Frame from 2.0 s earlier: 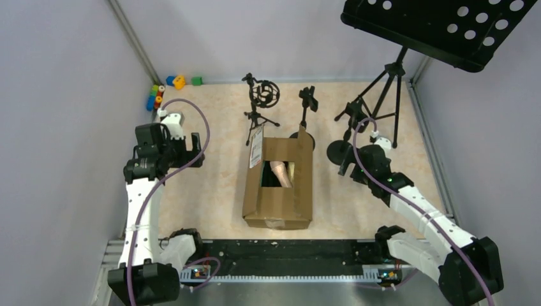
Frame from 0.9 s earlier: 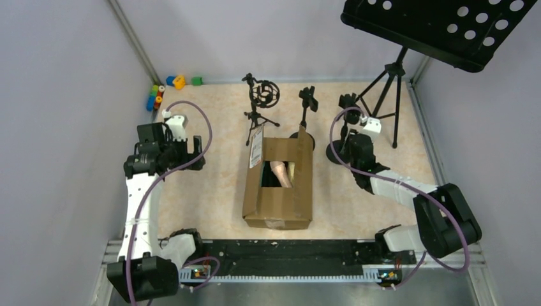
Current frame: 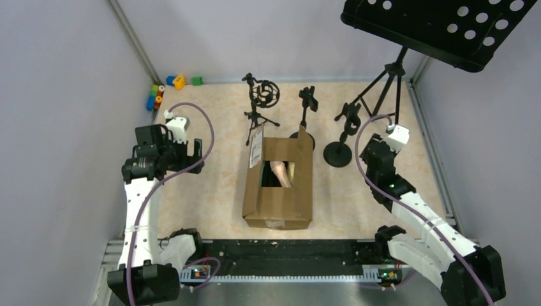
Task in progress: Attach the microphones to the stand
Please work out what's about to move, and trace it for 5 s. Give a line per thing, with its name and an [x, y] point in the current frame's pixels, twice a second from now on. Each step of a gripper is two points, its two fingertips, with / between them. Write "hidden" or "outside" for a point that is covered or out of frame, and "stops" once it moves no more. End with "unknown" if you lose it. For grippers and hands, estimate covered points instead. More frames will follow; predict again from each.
black round-base stand with cup holder: [344, 136] [342, 134] [338, 132] [338, 131] [347, 137] [364, 150] [373, 158] [374, 167] [372, 166] [363, 163] [355, 159]
robot's left gripper: [178, 159]/[203, 163] [179, 160]/[204, 164] [179, 161]/[204, 166] [182, 161]/[206, 166] [180, 161]/[204, 166] [179, 161]/[204, 167] [180, 163]/[204, 170] [192, 153]/[214, 163] [194, 153]/[216, 163] [192, 152]/[214, 162] [188, 155]/[211, 166]
robot's right gripper: [370, 144]/[382, 149] [344, 142]/[364, 145] [335, 140]/[353, 141] [330, 130]/[349, 131] [337, 128]/[343, 129] [370, 145]/[377, 147] [372, 151]/[390, 160] [369, 164]/[395, 176] [367, 160]/[394, 169] [357, 138]/[383, 143] [354, 150]/[380, 157]

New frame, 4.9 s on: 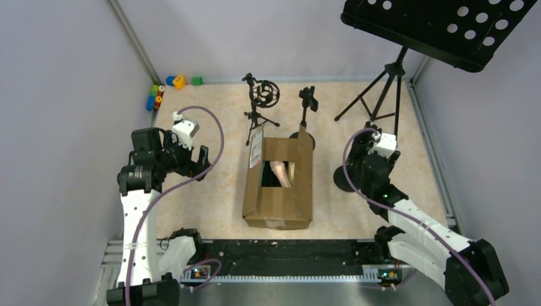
black round-base stand with cup holder: [355, 159] [355, 163] [353, 168] [347, 180] [342, 192] [342, 196] [341, 196] [340, 195] [361, 172] [379, 167] [384, 165]
robot's right gripper: [355, 148]/[381, 154] [353, 159]/[379, 167] [342, 183]/[366, 191] [337, 173]/[364, 178] [338, 180]/[366, 183] [332, 165]/[353, 166] [327, 174]/[341, 173] [332, 175]/[337, 175] [364, 148]/[370, 150] [382, 145]/[388, 147] [387, 141]/[393, 143]

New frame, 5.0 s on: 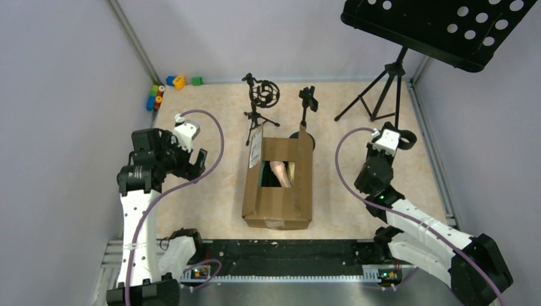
black round-base stand with clip: [304, 122] [304, 122] [304, 122] [304, 122] [304, 122] [304, 122] [326, 123] [352, 134] [360, 138] stops
robot's right gripper: [387, 141]/[393, 144] [383, 148]/[397, 155] [362, 156]/[390, 165] [320, 142]/[351, 143] [301, 92]/[331, 90] [303, 95]/[317, 93] [318, 95]/[329, 92] [357, 107]/[370, 107] [349, 100]/[381, 100] [281, 67]/[311, 57] [247, 99]/[270, 85]

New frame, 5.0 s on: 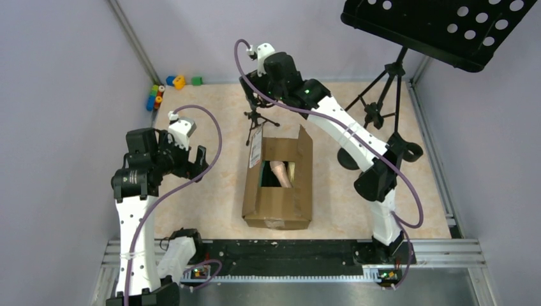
small tripod stand with shock mount: [260, 103] [259, 102] [262, 101] [283, 100] [300, 99] stops
mint green microphone: hidden hidden hidden hidden hidden hidden hidden hidden hidden [260, 181] [251, 191]
robot's left gripper: [185, 155]/[209, 166] [184, 157]/[208, 168] [182, 160]/[206, 171] [181, 160]/[206, 171] [182, 159]/[206, 170] [191, 152]/[214, 161] [196, 148]/[218, 158] [199, 148]/[221, 158] [197, 147]/[219, 157] [194, 146]/[217, 158] [220, 128]/[237, 150]
robot's right gripper: [247, 98]/[270, 85] [242, 91]/[264, 77] [246, 81]/[252, 78] [263, 75]/[267, 74] [300, 78]/[304, 77] [306, 73]/[313, 72] [296, 74]/[315, 70] [296, 61]/[325, 54] [290, 162]/[315, 148] [301, 173]/[316, 166] [300, 170]/[301, 170]

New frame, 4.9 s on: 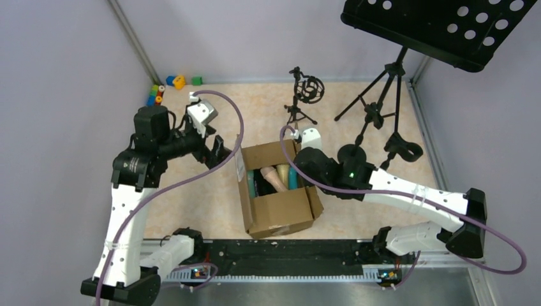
cardboard box: [276, 188] [266, 185] [265, 186] [263, 185] [259, 183] [245, 172] [236, 160] [238, 160] [239, 163] stops
pink microphone: [279, 185] [267, 186] [267, 187] [265, 186] [262, 186] [248, 176] [241, 164] [242, 179] [242, 199] stops
cream yellow microphone: [286, 185] [274, 183] [273, 183] [270, 182] [267, 180] [254, 170] [246, 157] [250, 157] [253, 161] stops
mint green microphone: [253, 191] [242, 194] [240, 194] [236, 191] [232, 189] [218, 177] [211, 164] [214, 163] [217, 167] stops
blue microphone: [293, 183] [281, 180] [280, 180] [278, 180] [275, 179] [262, 168] [255, 155] [259, 154] stops
silver-headed microphone: hidden hidden hidden [243, 180] [243, 181] [229, 170] [221, 156] [225, 154] [228, 158] stops
black microphone: hidden hidden hidden [254, 178] [253, 179] [240, 168] [232, 155] [236, 155] [240, 160] stops
robot's left gripper: [216, 131]/[234, 152] [243, 145]/[255, 168] [233, 153]/[241, 176] [227, 153]/[231, 162] [229, 140]/[236, 151] [217, 131]/[218, 131] [207, 117]/[207, 117] [211, 114]/[211, 114] [212, 118]/[212, 118] stops
robot's right gripper: [303, 170]/[304, 170] [289, 166]/[290, 166] [290, 166]/[291, 166] [291, 168]/[292, 168] [289, 168]/[289, 168] [276, 160]/[277, 160] [261, 152]/[265, 151] [281, 164]/[289, 162] [275, 168]/[295, 163] [286, 162]/[312, 155] [251, 173]/[277, 152]

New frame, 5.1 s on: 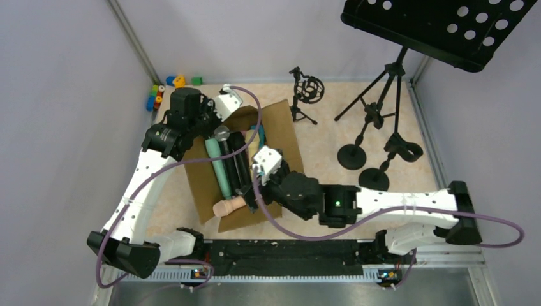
pink microphone: [243, 199] [244, 199] [245, 199] [245, 199] [243, 198] [239, 196] [249, 186] [287, 168] [305, 184] [320, 196] [324, 197]
mint green microphone: [217, 167] [217, 167] [217, 167] [216, 167] [217, 167] [217, 169] [217, 177] stops
silver-headed microphone: [229, 159] [228, 159] [227, 159] [227, 159] [228, 159] [228, 160] [229, 172] stops
robot's left gripper: [214, 118]/[214, 118] [213, 119]/[213, 119] [212, 120]/[212, 120] [212, 120]/[212, 121] [213, 120]/[213, 121] [217, 122]/[217, 122] [211, 126]/[211, 126] stops
robot's right gripper: [237, 188]/[260, 164] [247, 213]/[261, 188] [248, 212]/[259, 187] [237, 205]/[245, 179] [234, 215]/[238, 190] [227, 201]/[229, 191] [235, 187]/[239, 177] [282, 162]/[290, 156] [305, 178]/[313, 177] [316, 184]/[324, 184] [320, 186]/[331, 187]

